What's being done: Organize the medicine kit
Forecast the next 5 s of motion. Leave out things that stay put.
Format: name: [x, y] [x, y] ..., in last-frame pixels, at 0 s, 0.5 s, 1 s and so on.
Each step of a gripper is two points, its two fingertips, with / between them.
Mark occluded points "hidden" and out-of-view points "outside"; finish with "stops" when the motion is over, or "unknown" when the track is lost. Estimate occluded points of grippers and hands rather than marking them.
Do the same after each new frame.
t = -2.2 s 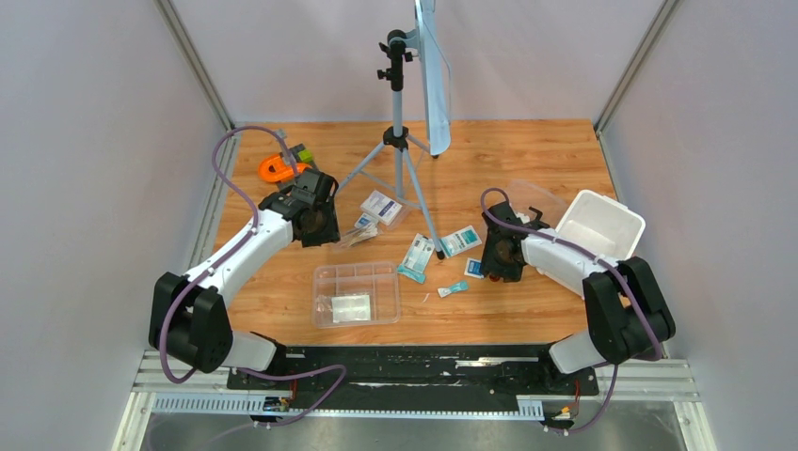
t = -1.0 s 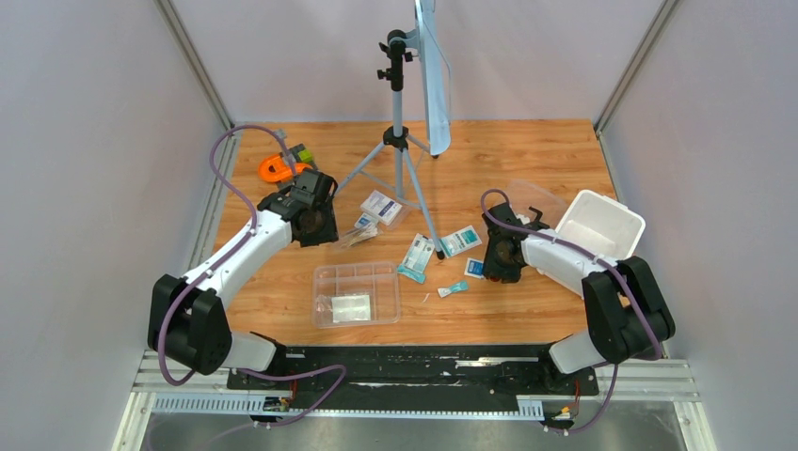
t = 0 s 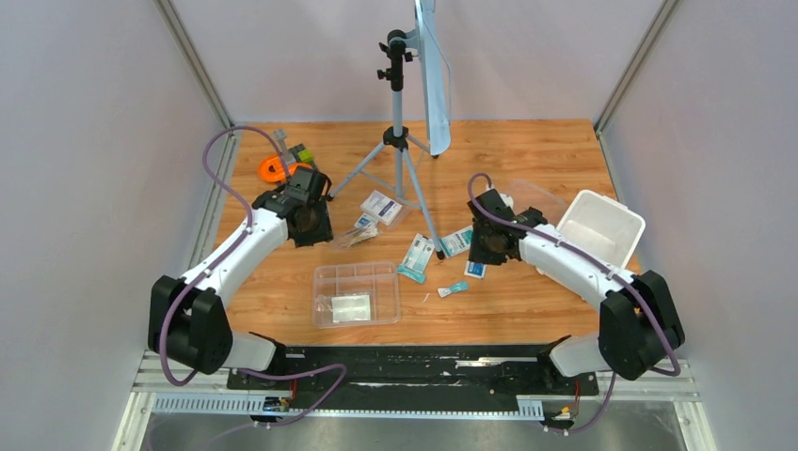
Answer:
clear bag of cream gloves: hidden [311, 219] [311, 219] [311, 219] [300, 218] [284, 235] [268, 256] [257, 270] stops
robot's left gripper: [313, 242]/[327, 239] [290, 239]/[305, 234] [285, 243]/[297, 234] [296, 232]/[296, 232] [289, 226]/[289, 226] [270, 228]/[271, 228] [266, 242]/[277, 231] [276, 262]/[292, 249] [287, 244]/[305, 232] stops
robot's right gripper: [473, 259]/[481, 261] [416, 269]/[424, 267] [405, 269]/[413, 267] [402, 270]/[411, 268] [371, 277]/[379, 274] [366, 276]/[374, 273] [361, 277]/[379, 270] [424, 245]/[447, 244] [462, 264]/[485, 269] [467, 262]/[488, 267] [470, 263]/[485, 266]

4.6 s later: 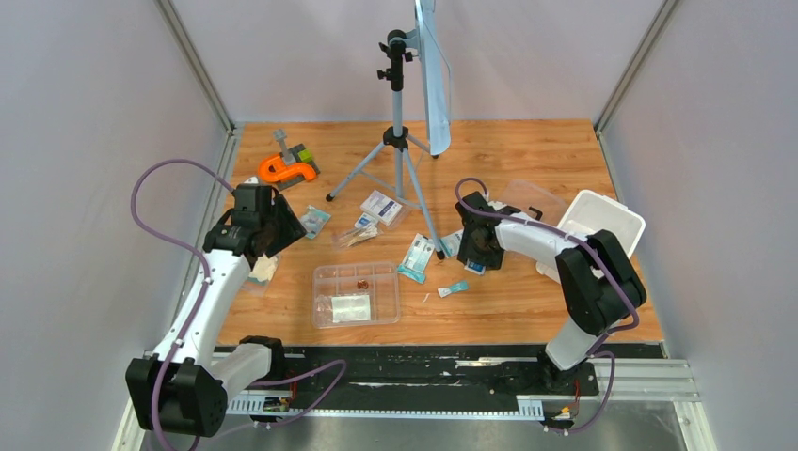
small blue square packet: [475, 265] hidden hidden hidden [396, 283] [391, 284] [391, 287] [390, 291] stops
robot's right gripper: [468, 262]/[487, 267] [471, 263]/[484, 266] [468, 262]/[476, 264] [411, 266]/[419, 266] [393, 280]/[401, 279] [384, 286]/[395, 283] [379, 290]/[397, 285] [387, 287]/[393, 285] [389, 294]/[394, 292] [390, 286]/[395, 284] [413, 262]/[423, 261]

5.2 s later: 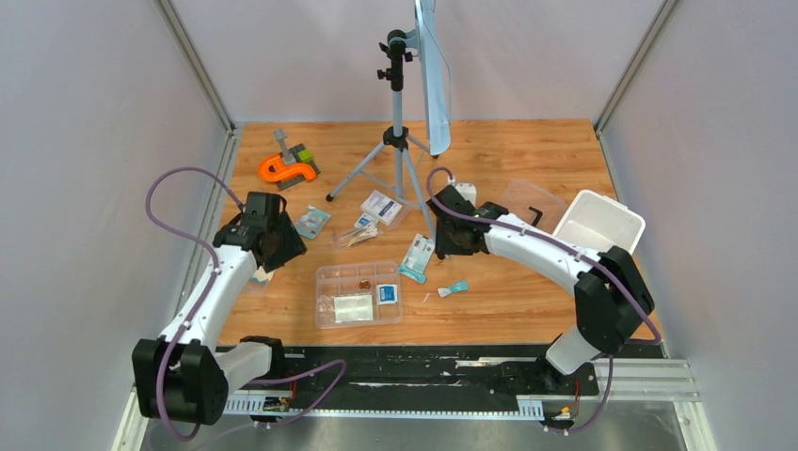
narrow teal strip packet: [453, 289] [453, 289] [453, 289] [453, 289] [453, 289] [453, 289] [448, 292] [441, 295] [458, 281] [498, 248] [546, 218]
robot's left gripper: [283, 262]/[302, 251] [258, 267]/[279, 249] [259, 263]/[279, 242] [261, 258]/[280, 238] stops
robot's right gripper: [442, 249]/[455, 250] [460, 244]/[480, 247] [482, 229]/[504, 235] [489, 220]/[509, 228] [449, 266]/[468, 264] [456, 263]/[472, 261] [437, 285]/[456, 284] [434, 297]/[451, 297] [438, 285]/[454, 286] [453, 280]/[454, 280] [552, 200]/[554, 201]

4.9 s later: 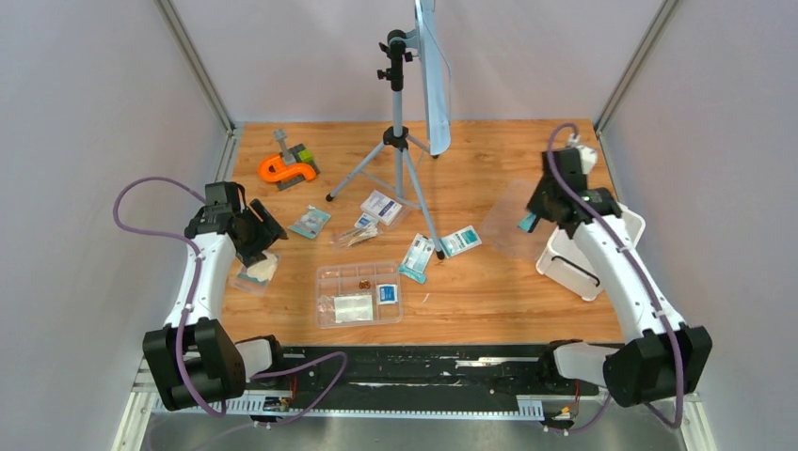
teal-edged zip bag: [311, 223] [311, 223] [311, 223] [311, 223] [311, 223] [310, 223] [310, 225] [362, 230] [395, 248] [415, 264] [419, 264]
narrow teal strip packet: [530, 221] [580, 214] hidden hidden hidden hidden hidden hidden [567, 243] stops
robot's left gripper: [265, 256]/[285, 237] [264, 254]/[284, 236] [258, 247]/[279, 229] [281, 248]/[295, 232] [299, 240]/[307, 229] [303, 232]/[303, 232] [304, 215]/[304, 215] [359, 233]/[359, 233] [394, 254]/[394, 254] [406, 268]/[406, 268] [409, 267]/[409, 267]
robot's right gripper: [536, 207]/[537, 208] [594, 205]/[607, 214] [532, 197]/[554, 206] [480, 221]/[504, 226] [483, 223]/[508, 229] [479, 227]/[503, 232] [478, 227]/[502, 232] [444, 236]/[461, 232] [430, 254]/[439, 235] [423, 272]/[422, 251] [425, 274]/[424, 270]

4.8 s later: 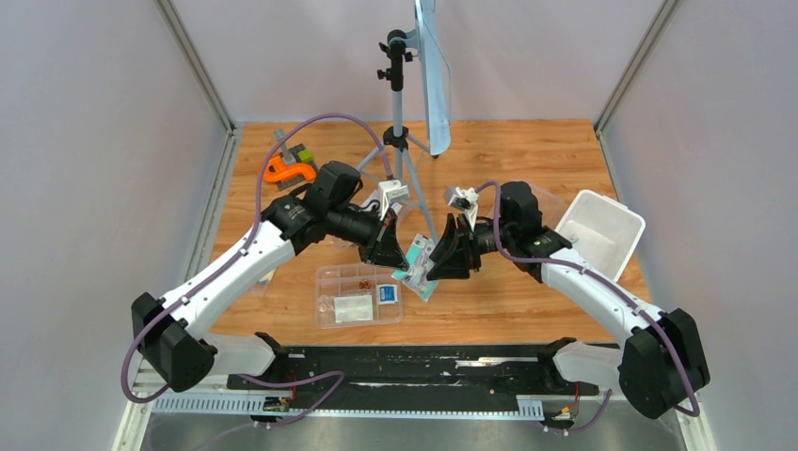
teal-edged zip bag: [418, 267] [423, 259] [570, 198] [576, 214] [578, 228] [576, 226] [575, 225] hidden [576, 225] stops
white and teal gauze sachet: hidden hidden [460, 240] [460, 240] [460, 240] [460, 240] [460, 240] [461, 242] [465, 263] [460, 271] [457, 275]
robot's left gripper: [409, 268]/[409, 268] [403, 250]/[415, 269] [391, 240]/[409, 261] [388, 245]/[406, 266] [385, 247]/[405, 267] [355, 238]/[382, 244] [341, 235]/[370, 233] [335, 237]/[365, 233] stops
robot's right gripper: [425, 276]/[423, 267] [425, 261]/[426, 258] [567, 200]/[571, 201] [599, 212]/[603, 215] [588, 205]/[604, 218] [501, 190]/[522, 192] [463, 232]/[481, 237] [453, 218]/[473, 221] [475, 256]/[495, 259] [455, 262]/[479, 261] [440, 264]/[462, 260]

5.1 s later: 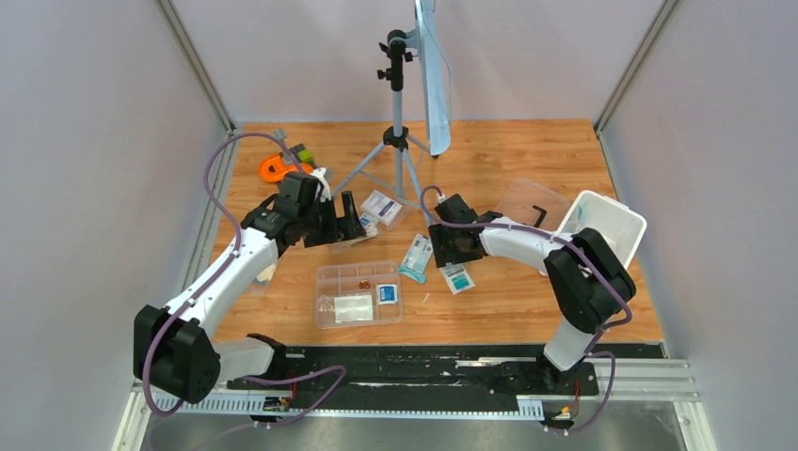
white and teal gauze sachet: [456, 275] [456, 279] [459, 286] [514, 248] [567, 241] [596, 238] stops
robot's left gripper: [334, 239]/[364, 233] [334, 239]/[364, 233] [334, 239]/[364, 233] [334, 239]/[364, 233] [333, 238]/[362, 232] [331, 237]/[361, 231] [336, 237]/[363, 230] [302, 244]/[327, 233] [259, 257]/[278, 245] [270, 260]/[283, 254] [275, 258]/[275, 258]
robot's right gripper: [440, 265]/[463, 260] [440, 271]/[461, 267] [451, 279]/[458, 278] [516, 226]/[522, 227] [605, 204]/[612, 208] [593, 198]/[613, 211] [453, 234]/[473, 236] [443, 240]/[463, 244] stops

